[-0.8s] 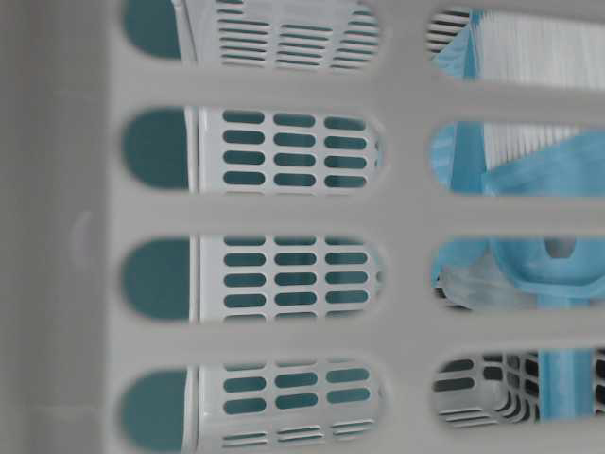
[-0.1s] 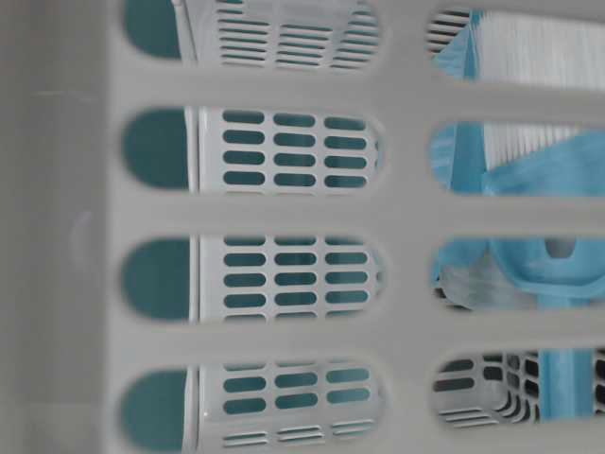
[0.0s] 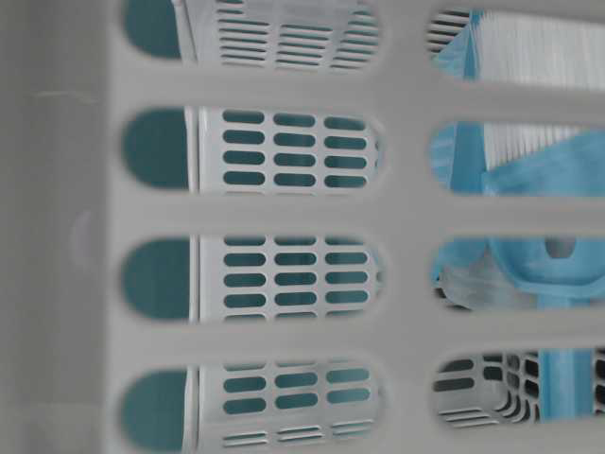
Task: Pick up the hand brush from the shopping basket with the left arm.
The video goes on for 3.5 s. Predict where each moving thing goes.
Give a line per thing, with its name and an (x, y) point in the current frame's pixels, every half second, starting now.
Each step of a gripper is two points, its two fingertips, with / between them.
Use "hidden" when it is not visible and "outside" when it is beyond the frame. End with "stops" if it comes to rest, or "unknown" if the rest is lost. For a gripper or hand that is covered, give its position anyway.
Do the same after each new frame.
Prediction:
blue hand brush: (554, 208) (554, 208) (554, 208) (554, 208) (542, 206) (476, 197) (411, 187) (357, 180)
left gripper: outside outside outside outside (574, 348)/(562, 360) (500, 360)/(485, 373) (425, 373)/(409, 386) (364, 383)/(345, 397)

